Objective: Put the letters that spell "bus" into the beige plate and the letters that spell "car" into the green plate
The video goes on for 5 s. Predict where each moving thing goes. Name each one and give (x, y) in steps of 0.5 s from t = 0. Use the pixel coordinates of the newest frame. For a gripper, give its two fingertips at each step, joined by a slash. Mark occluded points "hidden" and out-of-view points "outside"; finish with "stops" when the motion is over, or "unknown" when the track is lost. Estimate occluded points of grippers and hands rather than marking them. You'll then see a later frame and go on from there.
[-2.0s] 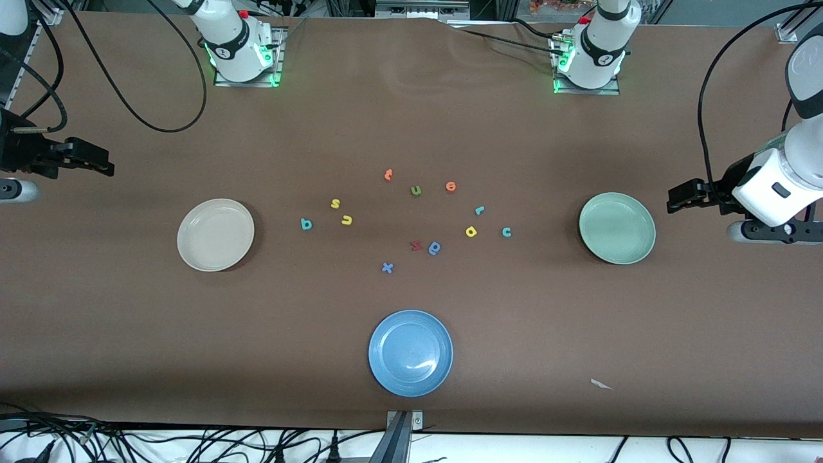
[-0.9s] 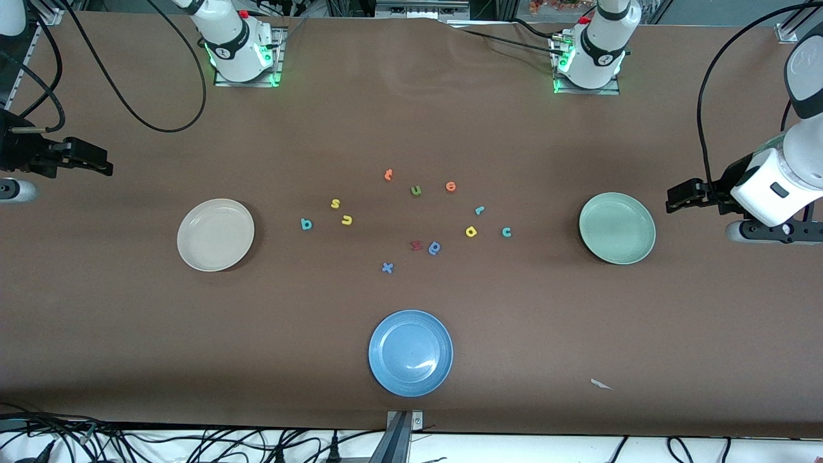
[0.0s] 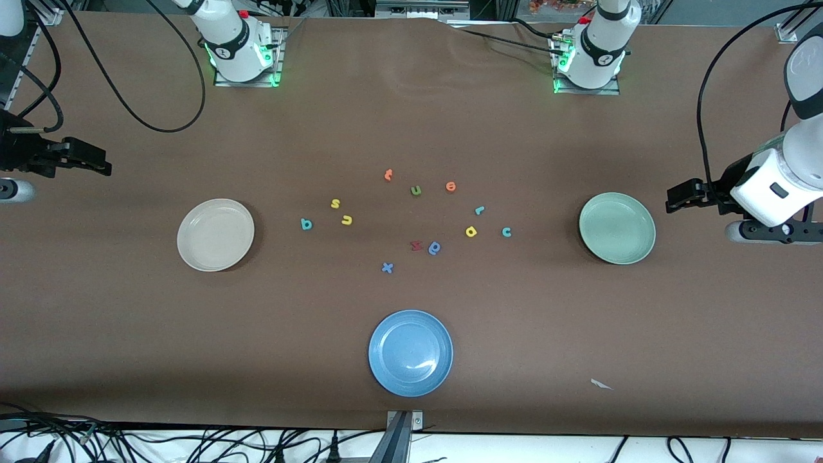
robot's left gripper: (670, 207)/(719, 208) (669, 207)/(718, 208) (669, 207)/(718, 208) (668, 207)/(717, 208) (667, 207)/(716, 208) (666, 208)/(715, 209) (666, 208)/(715, 209) (666, 208)/(714, 209) (658, 209)/(707, 211) (626, 216)/(672, 216) (574, 229)/(617, 225)
robot's right gripper: (57, 172)/(108, 170) (57, 172)/(108, 170) (57, 172)/(108, 170) (57, 172)/(108, 170) (58, 172)/(109, 170) (58, 172)/(109, 170) (58, 172)/(109, 170) (58, 172)/(109, 170) (58, 172)/(109, 170) (66, 170)/(116, 168) (71, 158)/(121, 156)

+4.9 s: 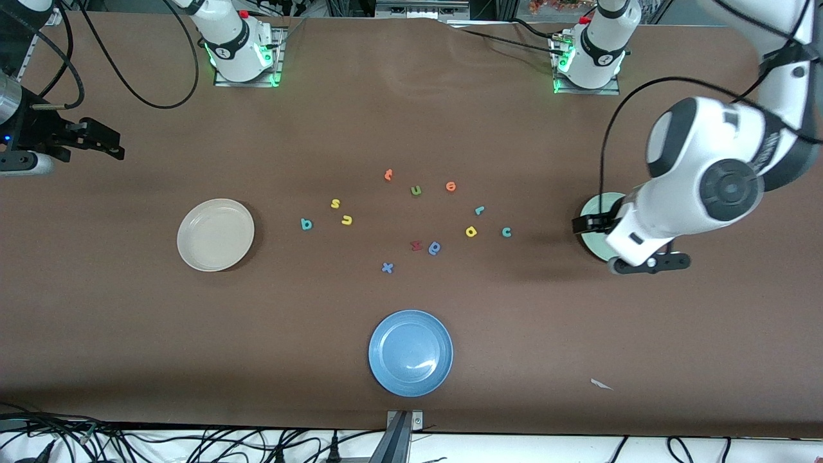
robot's left gripper: (583, 226)/(626, 222) (526, 240)/(562, 231) (502, 247)/(535, 238) (496, 241)/(524, 232) (498, 238)/(517, 232) (499, 238)/(516, 232) (499, 237)/(515, 232) (503, 234)/(511, 232) (504, 235)/(511, 233) (527, 237)/(534, 234) (591, 231)/(599, 230)

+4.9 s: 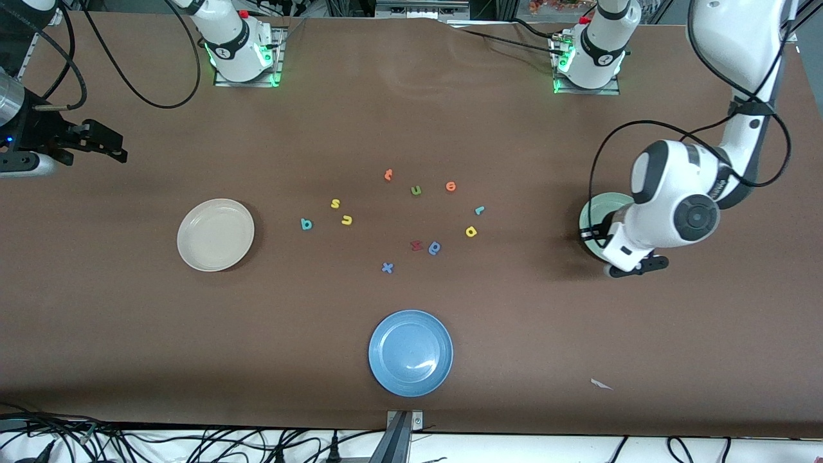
robot's left gripper: (585, 232)/(593, 230) (609, 228)/(617, 227) (600, 225)/(609, 224) (591, 234)/(623, 230) (543, 237)/(578, 227) (484, 256)/(513, 239) (467, 251)/(492, 231) (459, 242)/(480, 224) (461, 241)/(479, 226) (464, 240)/(476, 230) (471, 245)/(478, 238)
robot's right gripper: (74, 161)/(123, 158) (74, 161)/(123, 158) (74, 161)/(123, 158) (75, 162)/(124, 159) (85, 169)/(135, 165) (94, 177)/(144, 172) (120, 191)/(167, 184) (151, 209)/(196, 200) (178, 210)/(221, 200) (197, 214)/(237, 201) (242, 229)/(278, 217)

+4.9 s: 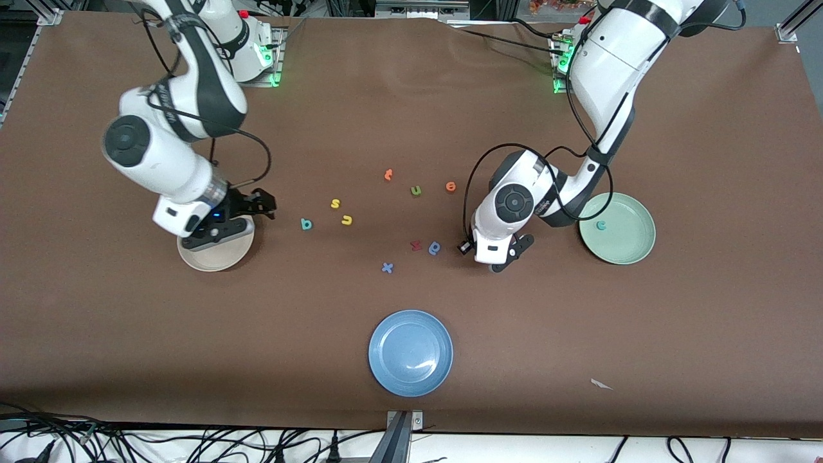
yellow letter a: hidden hidden (604, 238) (623, 229) (623, 228) (620, 228) hidden hidden hidden (620, 228) (620, 228)
robot's left gripper: (470, 242)/(477, 236) (501, 258)/(509, 251) (584, 246)/(593, 240) (627, 230)/(637, 227) (621, 224)/(631, 222) (614, 231)/(642, 226) (569, 239)/(602, 228) (505, 236)/(535, 221) (484, 222)/(509, 207) (482, 226)/(505, 208) (467, 221)/(490, 202)
robot's right gripper: (234, 229)/(271, 217) (269, 234)/(304, 223) (279, 235)/(312, 224) (284, 235)/(315, 223) (290, 234)/(319, 222) (293, 230)/(320, 220) (294, 227)/(318, 217) (296, 227)/(320, 217) stops

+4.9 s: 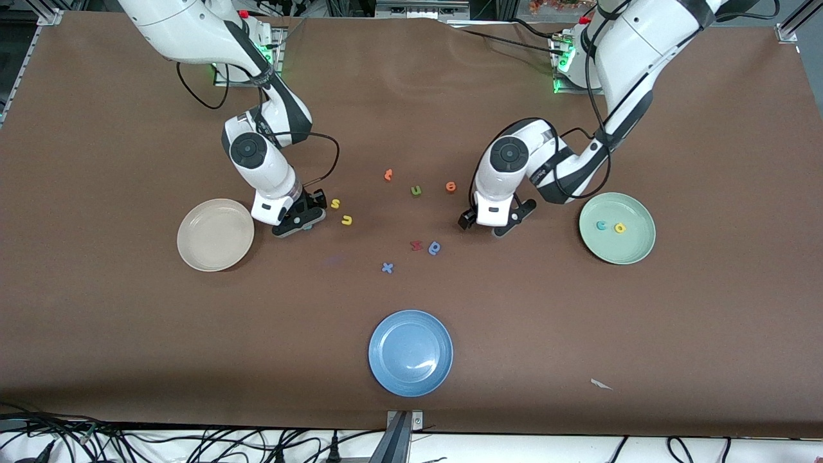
teal letter b: (306, 224) (306, 224) (305, 224) (303, 224) (249, 229) (209, 233) (204, 239) stops
robot's left gripper: (469, 223)/(492, 203) (466, 220)/(488, 202) (467, 219)/(486, 202) (469, 220)/(487, 202) (470, 219)/(486, 203) (470, 220)/(484, 205) (472, 218)/(480, 210) (472, 218)/(480, 210) (478, 235)/(485, 228) (519, 258)/(528, 251) (588, 254)/(598, 248)
robot's right gripper: (300, 225)/(319, 216) (302, 225)/(316, 218) (304, 224)/(313, 220) (298, 223)/(307, 220) (239, 229)/(249, 225) (194, 229)/(205, 223) (192, 230)/(207, 222) (235, 225)/(256, 218) (290, 210)/(311, 206) (318, 205)/(338, 202) (321, 204)/(341, 202)

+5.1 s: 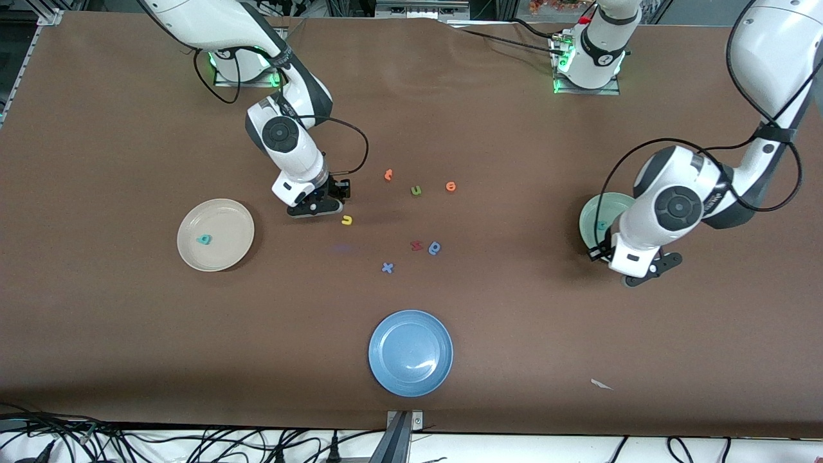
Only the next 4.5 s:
robot's left gripper: (598, 251)/(608, 245) (619, 232)/(630, 228) (606, 235)/(634, 225) (617, 250)/(654, 236) (624, 263)/(662, 248) (610, 263)/(651, 251) (594, 262)/(637, 252) (590, 262)/(634, 255) (605, 264)/(651, 258) (605, 264)/(651, 265)
robot's right gripper: (322, 204)/(342, 202) (325, 204)/(343, 202) (328, 204)/(341, 203) (330, 205)/(339, 203) (311, 209)/(320, 207) (246, 223)/(256, 219) (219, 227)/(230, 222) (271, 217)/(288, 212) (265, 227)/(282, 221) (259, 239)/(275, 232)

